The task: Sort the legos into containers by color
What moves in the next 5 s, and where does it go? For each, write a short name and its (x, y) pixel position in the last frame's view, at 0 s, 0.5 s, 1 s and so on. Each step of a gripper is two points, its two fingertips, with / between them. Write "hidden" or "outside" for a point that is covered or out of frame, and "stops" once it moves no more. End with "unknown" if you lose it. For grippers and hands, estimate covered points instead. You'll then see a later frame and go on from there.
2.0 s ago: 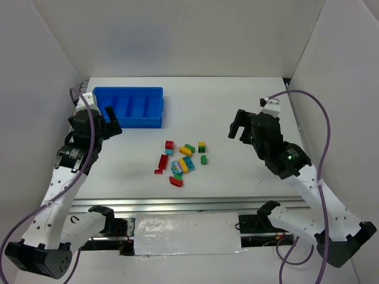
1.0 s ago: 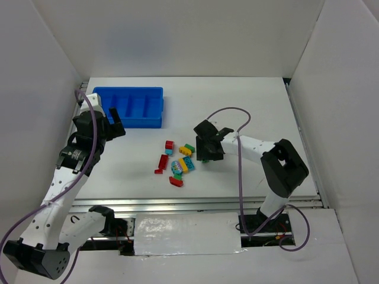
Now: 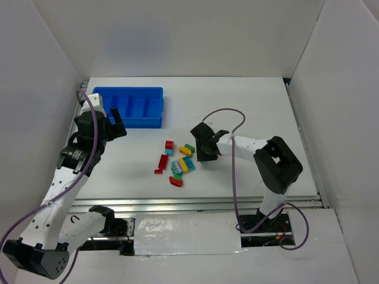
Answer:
small green brick: hidden (195, 142) (170, 121) hidden (151, 114) stops
small yellow brick: hidden hidden (201, 144) (201, 144) (201, 144) (201, 144) (201, 144) hidden hidden (190, 135) (180, 140)
square green brick: hidden hidden (202, 149) (202, 149) (202, 149) (202, 149) (202, 149) (202, 149) (202, 149) (194, 141) (184, 146)
robot's left gripper: (99, 128)/(121, 122) (113, 123)/(134, 118) (120, 113)/(139, 106) (94, 133)/(115, 122) (93, 131)/(114, 122) (92, 131)/(113, 122) (95, 131)/(117, 123) (97, 131)/(119, 123) (99, 131)/(121, 124) (130, 126)/(149, 126) (157, 128)/(165, 140)
robot's right gripper: (201, 160)/(208, 159) (198, 149)/(204, 148) (168, 124)/(174, 123) (151, 115)/(157, 115) (144, 107)/(160, 107) (186, 116)/(201, 116) (197, 137)/(208, 136) (198, 146)/(207, 145) (199, 149)/(206, 148) (193, 142)/(199, 142) (185, 142)/(186, 141)

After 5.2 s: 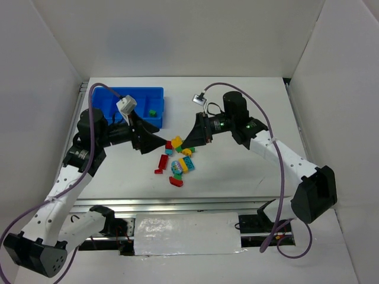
small yellow brick: (176, 142) (171, 143) (171, 143) (171, 142) (167, 129) (159, 108) (136, 97) (139, 105) (139, 109) stops
square green brick: (180, 148) (174, 149) (173, 149) (175, 146) (178, 144) (183, 135) (183, 106) hidden hidden (152, 112) (152, 111)
robot's left gripper: (159, 129)/(167, 140) (166, 135)/(171, 143) (169, 140)/(170, 144) (169, 138)/(170, 143) (167, 132)/(170, 135) (144, 93)/(150, 92) (133, 96)/(139, 93) (126, 105)/(142, 98) (102, 90)/(120, 77) (97, 111)/(117, 101) (111, 111)/(130, 105)
robot's right gripper: (181, 146)/(182, 145) (174, 147)/(175, 146) (174, 147)/(174, 146) (173, 148)/(172, 146) (174, 147)/(174, 144) (181, 137)/(184, 135) (184, 106)/(190, 106) (164, 93)/(170, 94) (151, 103)/(157, 104) (147, 100)/(163, 100) (181, 130)/(197, 126)

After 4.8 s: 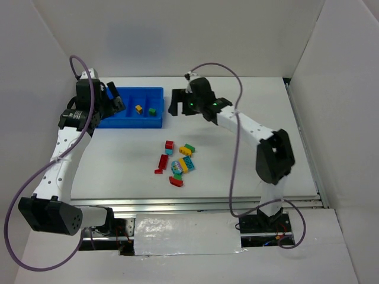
curved yellow brick: (185, 151) (185, 151) (187, 151) (189, 150) (188, 136) (186, 128) (185, 128) (184, 128) (177, 127) (177, 130) (172, 122)
rectangular green brick: (189, 148) (189, 148) (191, 148) (194, 147) hidden hidden hidden hidden (184, 125) (184, 128) (188, 116)
robot's left gripper: (102, 111)/(122, 103) (118, 113)/(137, 107) (120, 113)/(140, 109) (120, 113)/(140, 109) (155, 117)/(168, 111) (178, 120)/(187, 115) (184, 123)/(188, 120) (185, 122)/(189, 120) (178, 119)/(180, 119) (180, 121)/(180, 123) (177, 118)/(177, 120)
robot's right gripper: (169, 111)/(186, 109) (184, 146)/(199, 139) (179, 151)/(192, 143) (187, 148)/(194, 145) (187, 132)/(196, 129) (182, 127)/(190, 124) (181, 126)/(188, 123) (178, 126)/(192, 121) (193, 124)/(196, 119) (184, 131)/(183, 125) (186, 126)/(186, 124)

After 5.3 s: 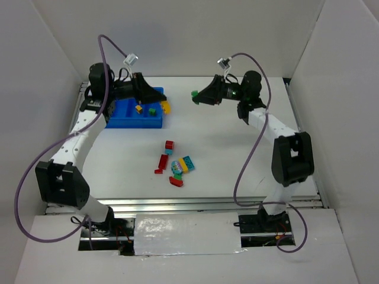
curved yellow brick: (165, 106) (147, 87) (136, 99) (136, 103) stops
rectangular green brick: (195, 97) (201, 75) (202, 71) (175, 78) (155, 90) (155, 102) (153, 112) (153, 113) (153, 113) (153, 113) hidden
robot's left gripper: (165, 96)/(167, 97) (134, 76)/(141, 75) (129, 93)/(137, 92) (115, 98)/(132, 92) (101, 122)/(120, 113) (107, 124)/(126, 116) (115, 124)/(133, 116) (126, 126)/(145, 120) (130, 127)/(148, 121) (137, 148)/(155, 144) (156, 157)/(170, 159)
robot's right gripper: (193, 98)/(194, 97) (197, 78)/(200, 80) (203, 70)/(207, 73) (165, 82)/(169, 84) (155, 92)/(160, 94) (148, 96)/(158, 100) (156, 99)/(171, 103) (183, 143)/(201, 140) (186, 162)/(201, 157) (183, 159)/(197, 154) (193, 144)/(209, 143)

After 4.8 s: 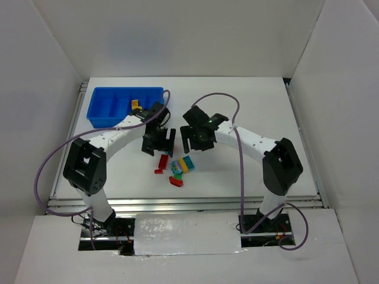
long red brick: (163, 162) (163, 162) (160, 141) (132, 100) (115, 101) (117, 103) (119, 111) stops
curved red brick: (176, 182) (176, 182) (176, 182) (176, 182) (176, 182) (176, 182) (176, 182) (176, 182) (176, 180) (174, 166) (175, 127)
robot's left gripper: (153, 155)/(171, 155) (155, 160)/(169, 162) (158, 156)/(165, 157) (125, 96)/(133, 95) (109, 101)/(115, 99) (106, 100)/(123, 95) (104, 113)/(123, 105) (103, 118)/(122, 110) (105, 120)/(124, 112) (115, 114)/(133, 107) (166, 102)/(176, 93)
robot's right gripper: (187, 151)/(203, 149) (194, 142)/(211, 142) (195, 140)/(211, 140) (195, 136)/(211, 135) (194, 136)/(210, 135) (186, 138)/(201, 136) (170, 172)/(181, 161) (174, 184)/(184, 172) (174, 184)/(180, 177) (170, 173)/(177, 166) (172, 119)/(181, 117)

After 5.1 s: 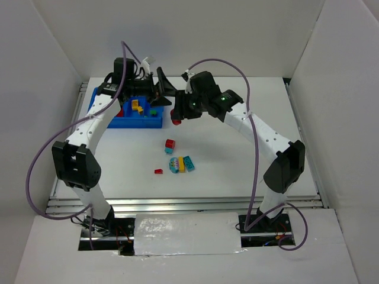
curved red brick: (175, 118) (178, 115) (182, 112) (183, 112) (185, 111) (184, 113) (185, 110) (185, 110) (168, 102) (133, 93) (113, 104)
small square green brick: hidden hidden hidden (190, 109) (191, 109) (190, 111) (190, 107) (191, 107) (199, 100) (198, 96) hidden
robot's left gripper: (171, 103)/(180, 94) (178, 109)/(185, 102) (183, 106)/(186, 103) (184, 105)/(187, 102) (184, 105)/(187, 102) (184, 106)/(185, 104) (185, 102)/(185, 100) (185, 102)/(186, 100) (168, 97)/(169, 95) (118, 84)/(124, 81) (106, 101)/(114, 98)
robot's right gripper: (172, 118)/(181, 117) (178, 111)/(187, 112) (179, 110)/(188, 112) (172, 110)/(187, 113) (192, 110)/(199, 114) (195, 101)/(194, 103) (191, 106)/(191, 109) (186, 109)/(184, 111) (196, 104)/(195, 105) (197, 99)/(201, 101) (204, 106)/(209, 108)

